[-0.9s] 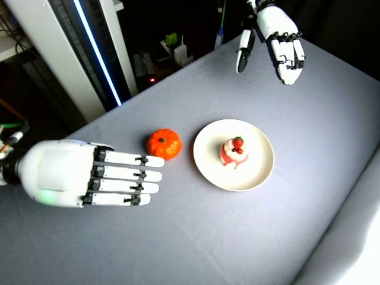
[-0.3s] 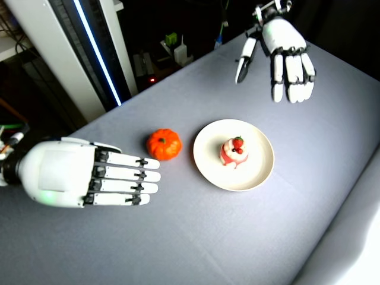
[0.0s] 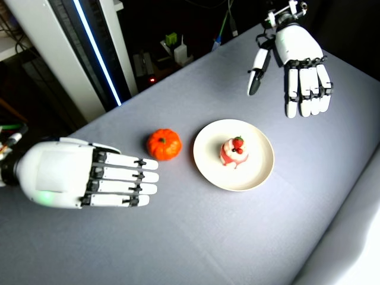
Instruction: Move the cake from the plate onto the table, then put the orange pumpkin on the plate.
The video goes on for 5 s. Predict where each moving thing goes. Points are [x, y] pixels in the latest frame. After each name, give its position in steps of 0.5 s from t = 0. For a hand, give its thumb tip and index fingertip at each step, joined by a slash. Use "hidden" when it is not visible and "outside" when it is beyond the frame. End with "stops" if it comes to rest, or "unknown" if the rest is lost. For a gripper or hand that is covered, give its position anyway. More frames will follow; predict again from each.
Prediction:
small strawberry cake: [234, 153] [234, 153] [234, 153] [234, 153] [235, 151] [241, 142] [265, 107] [256, 102] [248, 99] [247, 100] [246, 102]
left robot hand: [121, 154]/[157, 165] [121, 141]/[155, 153] [120, 137]/[150, 147] [117, 139]/[144, 144] [116, 141]/[141, 142] [118, 142]/[141, 143] [118, 140]/[141, 142] [119, 141]/[142, 143] [123, 141]/[146, 143] [141, 136]/[164, 135] [159, 132]/[183, 128]
right robot hand: [251, 94]/[291, 116] [238, 100]/[268, 128] [230, 111]/[255, 142] [225, 124]/[248, 157] [225, 135]/[243, 164] [234, 133]/[245, 153] [255, 101]/[269, 119] [247, 96]/[260, 114] [239, 90]/[255, 106] [238, 76]/[268, 86] [236, 62]/[280, 66]

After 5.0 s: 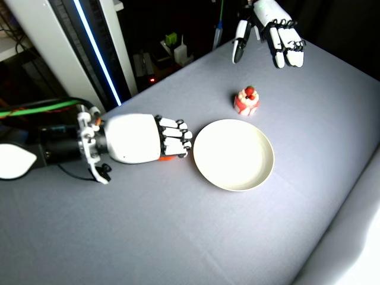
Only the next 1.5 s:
left robot hand: [159, 132]/[183, 128] [161, 135]/[180, 135] [178, 134]/[195, 137] [202, 129]/[221, 132]
right robot hand: [236, 62]/[280, 66] [232, 63]/[274, 71] [230, 64]/[271, 73] [230, 64]/[271, 73]

